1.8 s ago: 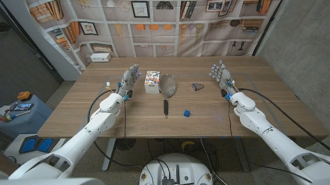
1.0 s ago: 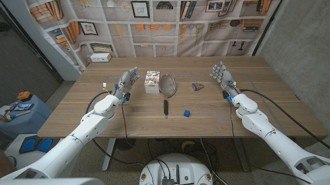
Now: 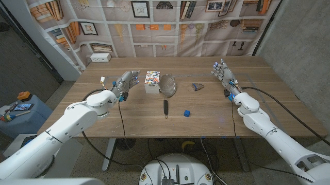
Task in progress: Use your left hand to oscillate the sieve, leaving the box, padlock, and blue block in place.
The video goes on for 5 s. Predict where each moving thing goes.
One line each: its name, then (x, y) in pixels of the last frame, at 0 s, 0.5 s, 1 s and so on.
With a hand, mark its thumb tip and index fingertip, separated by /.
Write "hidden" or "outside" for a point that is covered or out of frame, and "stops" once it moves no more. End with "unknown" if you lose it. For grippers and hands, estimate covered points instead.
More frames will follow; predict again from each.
left robot hand: (140, 71)/(139, 81) (142, 75)/(137, 84) (144, 78)/(136, 87) (148, 80)/(137, 90) (153, 82)/(141, 94) (157, 83)/(146, 97) (159, 85)/(151, 100) (162, 89)/(155, 102) (164, 91)/(157, 103) (165, 93)/(158, 104) (167, 94)/(160, 104)
right robot hand: (222, 59)/(216, 63) (222, 60)/(216, 64) (223, 61)/(217, 64) (224, 62)/(219, 65) (225, 63)/(219, 66) (226, 64)/(220, 67) (226, 65)/(220, 68) stops

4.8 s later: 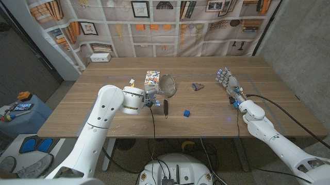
left robot hand: (167, 94)/(159, 104) (167, 94)/(160, 104) (168, 94)/(161, 103) (168, 94)/(162, 102) (168, 94)/(164, 102) (167, 95)/(164, 103) (166, 96)/(164, 104) (165, 97)/(164, 105) (165, 98)/(164, 106) stops
right robot hand: (226, 67)/(220, 70) (226, 67)/(220, 70) (226, 68)/(220, 70) (226, 68)/(220, 70) (227, 67)/(221, 70) (228, 67)/(222, 70) (229, 68)/(223, 70) (231, 69)/(225, 71) (232, 70)/(226, 72) (233, 70)/(227, 72) (235, 71)/(228, 72)

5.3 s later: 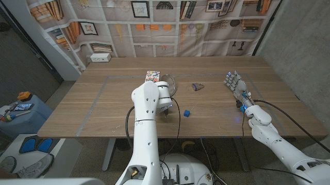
metal sieve with black handle: (167, 92) (168, 92) (168, 92) (169, 93) (168, 94) (167, 92) (167, 89) (170, 87) (174, 86) (179, 87) (179, 79)
left robot hand: (166, 101)/(168, 107) (167, 101)/(168, 107) (167, 102)/(168, 108) (166, 103)/(168, 108) (166, 104)/(167, 109) (164, 102)/(165, 107) (164, 100)/(165, 105) (166, 98)/(165, 103) (169, 96)/(167, 102) (172, 97)/(169, 102) (173, 90)/(169, 95)

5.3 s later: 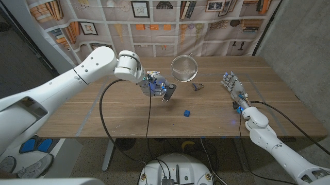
metal sieve with black handle: (180, 75) (175, 84) (171, 95) (170, 97) (169, 97) (169, 97) (168, 96) (169, 94) (171, 91) (171, 88) (172, 88)
left robot hand: (174, 86)/(169, 90) (168, 94)/(164, 98) (164, 104)/(160, 107) (163, 106)/(158, 108) (162, 106)/(158, 108) (161, 106)/(157, 108) (161, 105)/(156, 108) (162, 103)/(158, 106) (163, 101)/(159, 104) (163, 98)/(159, 101) (164, 98)/(160, 101)
right robot hand: (232, 71)/(226, 73) (231, 71)/(225, 73) (230, 71)/(224, 72) (228, 71)/(223, 72) (227, 71)/(222, 72) (226, 70)/(221, 72) (227, 70)/(221, 72) (227, 70)/(221, 72) (226, 70)/(220, 72) stops

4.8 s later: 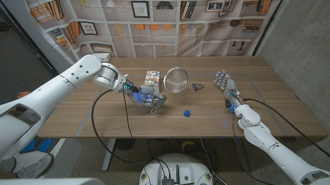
metal sieve with black handle: (172, 87) (172, 89) (171, 91) (169, 95) (166, 98) (165, 100) (165, 101) (167, 98) (168, 93) (170, 89) (172, 84)
left robot hand: (163, 97)/(160, 101) (164, 98)/(160, 102) (163, 100)/(159, 103) (162, 105)/(157, 107) (160, 107)/(155, 110) (159, 110)/(154, 113) (159, 110)/(155, 113) (160, 107)/(156, 110) (162, 102)/(158, 106) (164, 98)/(160, 101) (166, 94)/(161, 97)

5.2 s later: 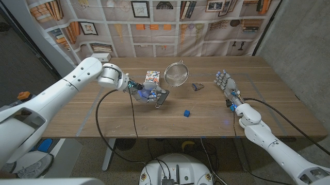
metal sieve with black handle: (173, 82) (172, 85) (172, 89) (170, 92) (169, 96) (168, 97) (168, 95) (170, 92) (172, 88) (174, 86) (174, 86)
left robot hand: (167, 92)/(162, 96) (166, 94)/(161, 98) (165, 98)/(161, 101) (163, 101)/(159, 104) (162, 104)/(158, 107) (161, 105)/(157, 109) (162, 104)/(158, 107) (164, 102)/(160, 105) (166, 98)/(162, 102) (168, 97)/(164, 101) (169, 97)/(164, 102)

